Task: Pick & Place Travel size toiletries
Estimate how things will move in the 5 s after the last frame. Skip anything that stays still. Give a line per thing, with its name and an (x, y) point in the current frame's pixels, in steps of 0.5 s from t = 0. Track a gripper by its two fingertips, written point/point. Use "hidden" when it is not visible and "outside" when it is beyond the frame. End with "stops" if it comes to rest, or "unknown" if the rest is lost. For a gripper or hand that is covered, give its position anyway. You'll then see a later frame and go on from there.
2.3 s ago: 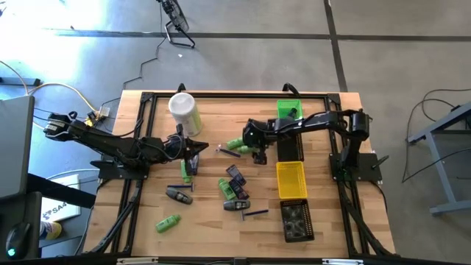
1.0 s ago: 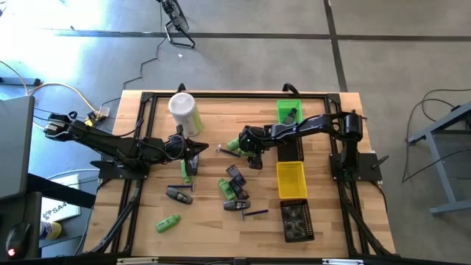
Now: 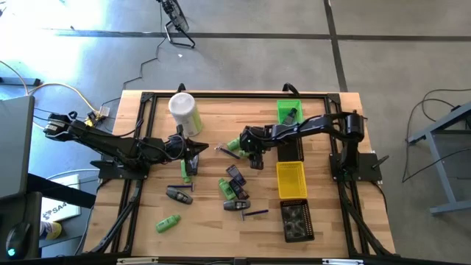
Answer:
small green bottle: (248, 152) (260, 139) (275, 132) (283, 135) (286, 141) (287, 143) (288, 145) (289, 146) (289, 146) (289, 146) hidden
robot's right gripper: (248, 157)/(249, 150) (257, 142)/(259, 134) (277, 130)/(281, 123) (283, 142)/(288, 137) (284, 147)/(289, 142) (283, 147)/(289, 142) (281, 147)/(287, 141) (277, 142)/(280, 138) (273, 139)/(274, 136) (269, 142)/(270, 139) (267, 145)/(268, 141)

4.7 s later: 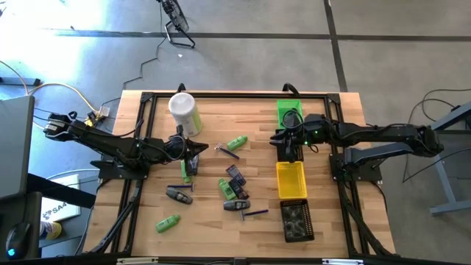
robot's right gripper: (269, 143)/(270, 139) (264, 148)/(265, 144) (259, 156)/(259, 152) (252, 161)/(253, 156) (241, 163)/(243, 159) (235, 164)/(236, 160) (233, 165)/(236, 155) (231, 164)/(235, 155) (230, 159)/(234, 151) (230, 158)/(234, 151) (231, 156)/(233, 153)

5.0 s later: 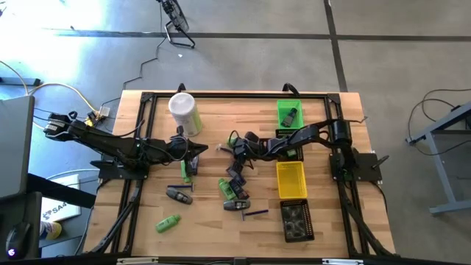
dark blue disposable razor: (229, 151) (230, 154) (231, 150) (242, 144) (263, 138) (278, 145) (286, 159) (290, 169) (291, 175) (293, 181) (292, 182)
robot's right gripper: (231, 156)/(233, 153) (232, 158)/(232, 157) (232, 154)/(232, 153) (248, 148)/(248, 146) (269, 141)/(270, 140) (285, 150)/(286, 149) (292, 161)/(292, 160) (297, 174)/(298, 173) (295, 184)/(296, 183) stops

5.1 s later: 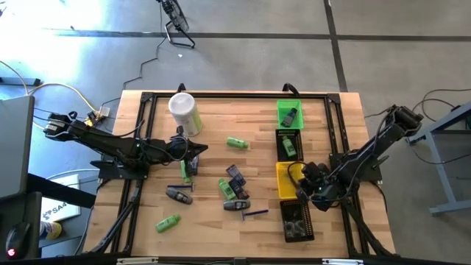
robot's left gripper: (208, 147)/(208, 147) (208, 147)/(208, 147) (208, 147)/(208, 148) (208, 147)/(208, 148) (208, 148)/(208, 148) (208, 148)/(208, 148) (207, 149)/(207, 149) (206, 160)/(206, 160) (200, 169)/(200, 169) (182, 175)/(182, 176) (178, 174)/(178, 177)
robot's right gripper: (295, 184)/(298, 181) (294, 183)/(295, 181) (285, 180)/(285, 180) (279, 176)/(279, 176) (277, 170)/(277, 170) (271, 165)/(271, 165) (267, 159)/(267, 158) (265, 152)/(265, 152) stops

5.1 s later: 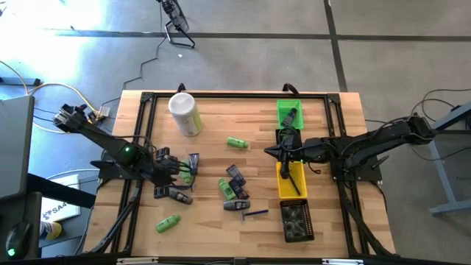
dark grey roll-on deodorant: (179, 196) (179, 196) (179, 196) (179, 196) (179, 196) (180, 195) (181, 195) (189, 192) (205, 180) (232, 146) (250, 126)
robot's left gripper: (177, 174)/(177, 179) (174, 176)/(173, 192) (176, 183)/(175, 199) (174, 187)/(172, 203) (176, 185)/(173, 201) (175, 188)/(174, 199) (176, 189)/(175, 199) (180, 189)/(179, 199) (194, 176)/(194, 186) (223, 142)/(224, 152) (249, 119)/(251, 130)
robot's right gripper: (264, 150)/(264, 150) (264, 150)/(264, 150) (264, 151)/(264, 150) (262, 152)/(263, 152) (262, 152)/(262, 152) (262, 152)/(262, 152) (262, 152)/(262, 152) (262, 152)/(262, 152) (262, 151)/(262, 151) (276, 146)/(276, 146) (287, 146)/(287, 146)

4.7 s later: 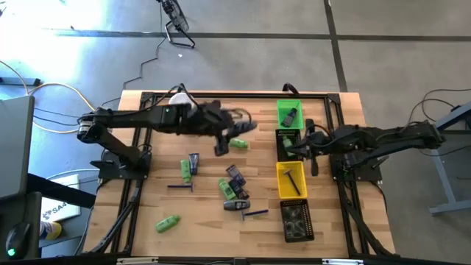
dark grey roll-on deodorant: (244, 127) (254, 126) (258, 128) (258, 132) (262, 136) stops
robot's left gripper: (235, 124)/(237, 135) (254, 122)/(255, 133) (254, 124)/(255, 136) (253, 130)/(253, 141) (260, 133)/(261, 144) (260, 134)/(260, 145) (260, 133)/(260, 145) (260, 132)/(260, 145) stops
robot's right gripper: (286, 150)/(286, 149) (282, 144)/(282, 141) (262, 146)/(266, 128) (257, 145)/(259, 125) (253, 149)/(255, 128) (254, 148)/(255, 129) (254, 144)/(255, 132) stops

